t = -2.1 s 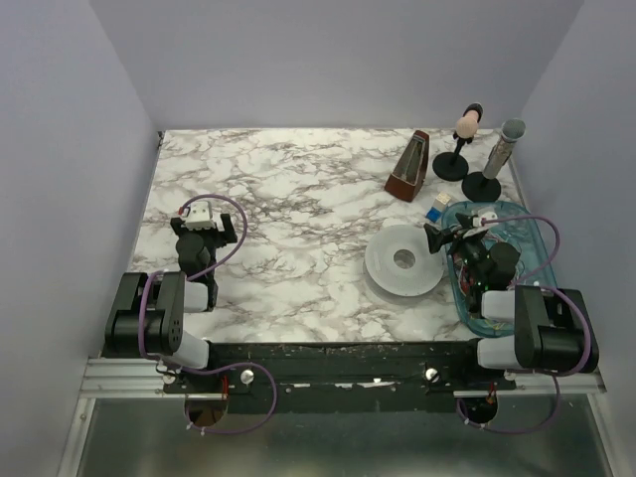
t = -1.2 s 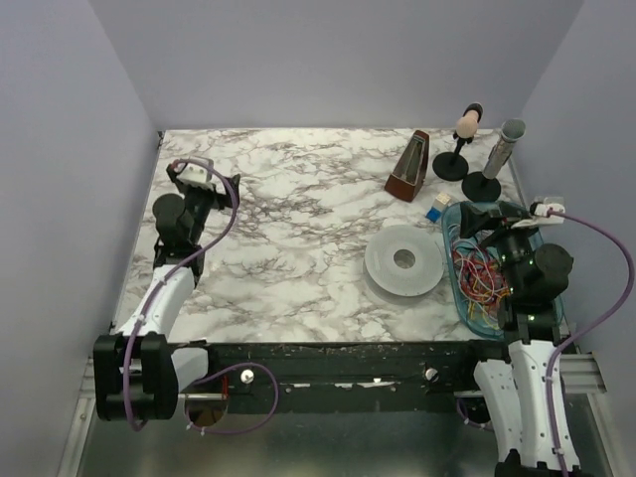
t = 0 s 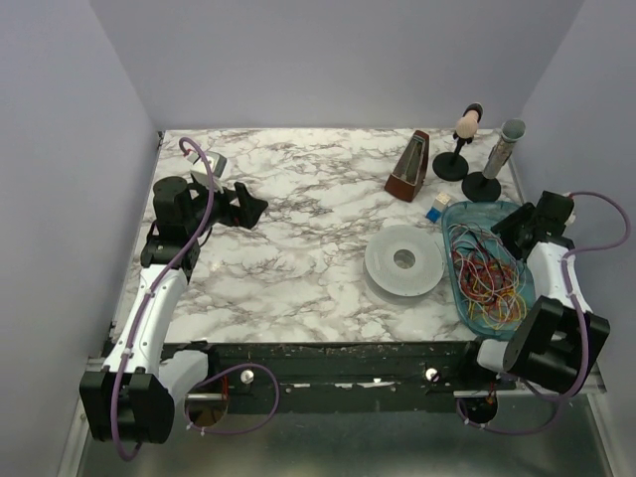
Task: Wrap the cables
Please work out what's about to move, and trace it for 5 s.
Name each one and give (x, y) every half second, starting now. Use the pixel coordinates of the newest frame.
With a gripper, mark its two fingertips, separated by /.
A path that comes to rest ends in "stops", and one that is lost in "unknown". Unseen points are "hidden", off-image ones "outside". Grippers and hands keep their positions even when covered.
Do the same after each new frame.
thin white cable: (485, 263) (487, 261) (497, 251) (515, 234) (509, 204) (496, 197) (484, 190) (359, 149) (216, 184) hidden (279, 222)
robot's left gripper: (238, 193)/(267, 201) (238, 187)/(268, 197) (241, 185)/(270, 198) (292, 169)/(311, 196) (431, 99)/(432, 151) (505, 139)/(510, 177) (495, 116)/(495, 116) outside outside (270, 32)/(270, 32) (279, 205)/(279, 205)
robot's right gripper: (495, 229)/(507, 244) (498, 235)/(498, 235) (549, 189)/(549, 189) (605, 97)/(605, 97) (550, 87)/(550, 87) (530, 110)/(530, 110) (507, 131)/(542, 111) (493, 145)/(528, 137) (477, 162)/(508, 157) (423, 184)/(450, 176) (370, 262)/(402, 251)

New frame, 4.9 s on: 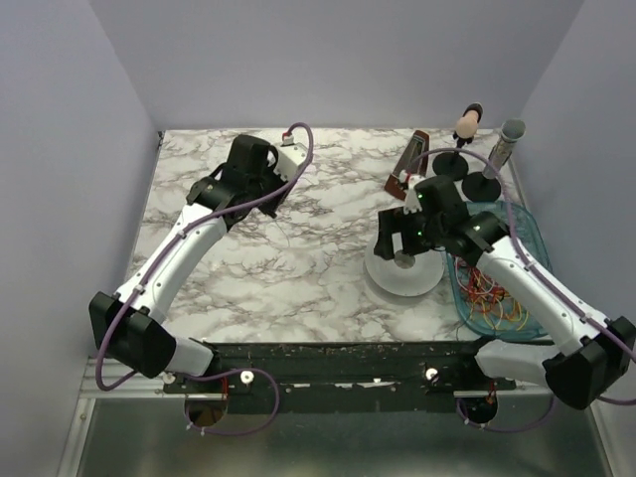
grey plastic spool: (403, 263) (403, 263) (408, 255) (374, 240) (346, 228) (342, 220) stops
thin white cable: (280, 221) (270, 231) (270, 231) (268, 220) (265, 217) (273, 221) (276, 223) (277, 223) (273, 223) stops
robot's left gripper: (282, 199)/(282, 199) (272, 207)/(272, 207) (272, 206)/(272, 206) (267, 193)/(267, 193) (253, 177)/(253, 177) (264, 185)/(264, 185) (272, 191)/(272, 191) (274, 189)/(274, 189) (275, 190)/(275, 190) (277, 194)/(277, 194) (280, 196)/(280, 196)
robot's right gripper: (376, 250)/(407, 241) (367, 286)/(394, 268) (390, 276)/(399, 266) (380, 250)/(380, 250) (362, 226)/(362, 226) (361, 220)/(361, 220) (347, 213)/(365, 216) (335, 202)/(372, 207) (330, 166)/(354, 151) (302, 165)/(312, 162) (305, 165)/(305, 165)

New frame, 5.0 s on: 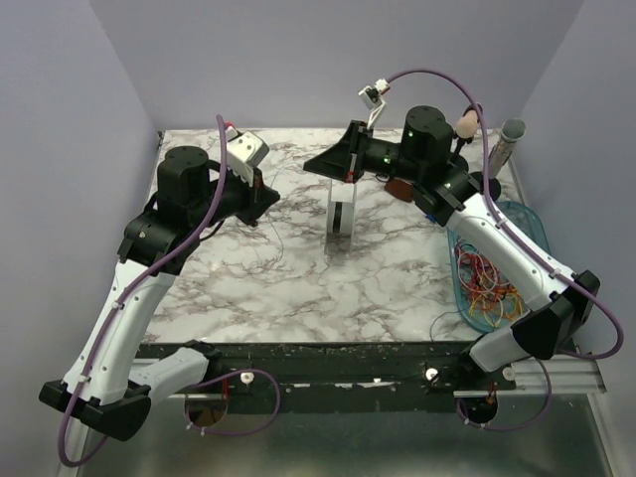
thin white cable: (272, 221) (315, 231) (334, 274) (324, 264) (326, 254) (336, 268) (335, 247) (336, 244) (335, 242) (335, 240) (334, 233)
robot's left gripper: (280, 196)/(280, 196) (281, 220)/(297, 241) (288, 210)/(306, 222) (302, 200)/(322, 206) (314, 201)/(330, 206) (310, 195)/(327, 204) (312, 204)/(333, 210) (316, 202)/(335, 207) (319, 205)/(333, 208) (319, 207)/(335, 212) (325, 205)/(335, 209)
robot's right gripper: (305, 165)/(305, 165) (335, 197)/(335, 197) (365, 249)/(365, 249) (344, 196)/(344, 196) (347, 195)/(347, 195) (369, 233)/(369, 233) (357, 209)/(357, 209) (339, 189)/(339, 189) (334, 195)/(334, 195) (333, 201)/(333, 201) (329, 202)/(329, 202)

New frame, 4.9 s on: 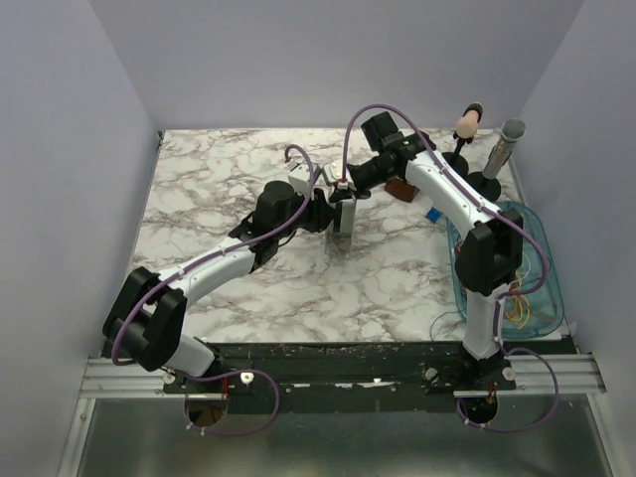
grey plastic spool: (340, 219) (343, 222) (345, 225) (348, 229) (353, 231) (355, 231) (351, 231) (335, 203) (322, 137) (311, 112) (309, 98)
thin white cable: (334, 236) (333, 221) (336, 219) (341, 221) (346, 223) (347, 224) (344, 225) (329, 215) (322, 185) (302, 169) (299, 163)
robot's left gripper: (326, 208)/(337, 211) (328, 207)/(328, 207) (326, 211)/(333, 215) (333, 214)/(339, 219) (340, 218)/(342, 220) (342, 220)/(342, 220) (336, 222)/(336, 222) (321, 198)/(321, 198) (301, 128)/(301, 128) (288, 108)/(288, 108) (286, 94)/(286, 94)
robot's right gripper: (329, 201)/(329, 201) (327, 203)/(327, 203) (330, 203)/(330, 203) (341, 211)/(341, 211) (345, 214)/(345, 214) (345, 213)/(345, 213) (348, 198)/(349, 185) (349, 192)/(361, 164) (340, 218)/(358, 200) (301, 201)/(312, 182) (287, 221)/(294, 198)

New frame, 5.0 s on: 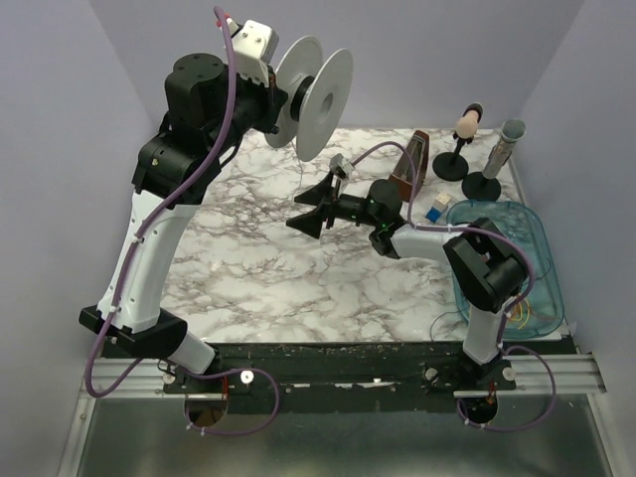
grey plastic spool: (309, 98) (311, 88) (303, 153) (314, 202) (313, 182) (317, 118) (307, 99) (297, 55) (295, 45) (303, 73) (308, 173)
thin white cable: (299, 163) (298, 153) (305, 158) (348, 186) (341, 194) (314, 181) (304, 154) (297, 145) (299, 136) (309, 117) (353, 155)
robot's left gripper: (286, 94)/(286, 94) (285, 86)/(285, 86) (283, 138)/(283, 138) (288, 198)/(288, 198) (302, 165)/(302, 165) (294, 122)/(294, 122) (284, 103)/(284, 103) (270, 63)/(270, 63) (265, 47)/(265, 47) (268, 56)/(268, 56) (288, 173)/(288, 173)
robot's right gripper: (287, 221)/(294, 198) (271, 191)/(278, 179) (337, 150)/(337, 150) (344, 165)/(344, 165) (331, 179)/(331, 179) (298, 181)/(299, 178) (298, 204)/(306, 186) (303, 209)/(315, 192) (299, 223)/(315, 203) (304, 204)/(304, 204) (400, 153)/(400, 153)

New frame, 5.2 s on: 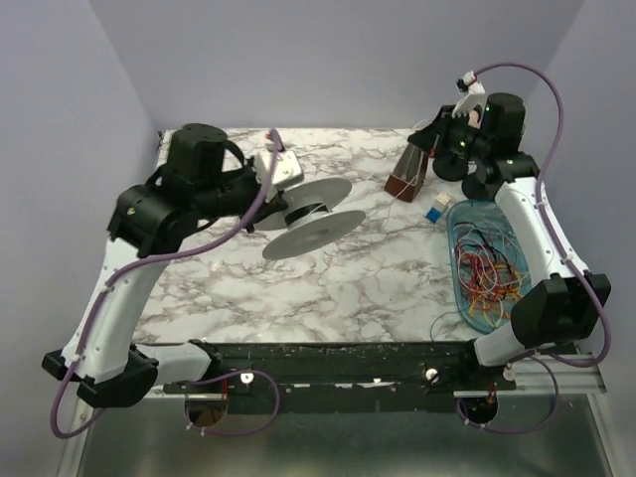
grey plastic spool: (308, 217) (309, 212) (315, 136) (322, 66) (324, 57) (328, 61) (342, 91) (326, 158) (317, 195) (318, 150) (329, 85)
thin white cable: (373, 179) (366, 209) (333, 200) (319, 176) (319, 157) (321, 159) (341, 172) (328, 155) (352, 182) (332, 174) (307, 162)
robot's left gripper: (289, 206)/(289, 206) (297, 196)/(297, 196) (306, 113)/(306, 113) (301, 73)/(301, 73) (292, 60)/(292, 60) (292, 54)/(292, 54) (302, 60)/(302, 60) (299, 151)/(299, 151) (291, 184)/(291, 184) (302, 125)/(302, 125) (302, 89)/(302, 89)
robot's right gripper: (409, 138)/(409, 138) (360, 159)/(360, 159) (297, 184)/(297, 184) (296, 208)/(296, 207) (298, 210)/(300, 206) (294, 211)/(300, 205) (312, 202)/(312, 202) (388, 161)/(388, 161) (361, 173)/(361, 173) (305, 186)/(305, 186) (299, 174)/(299, 174)

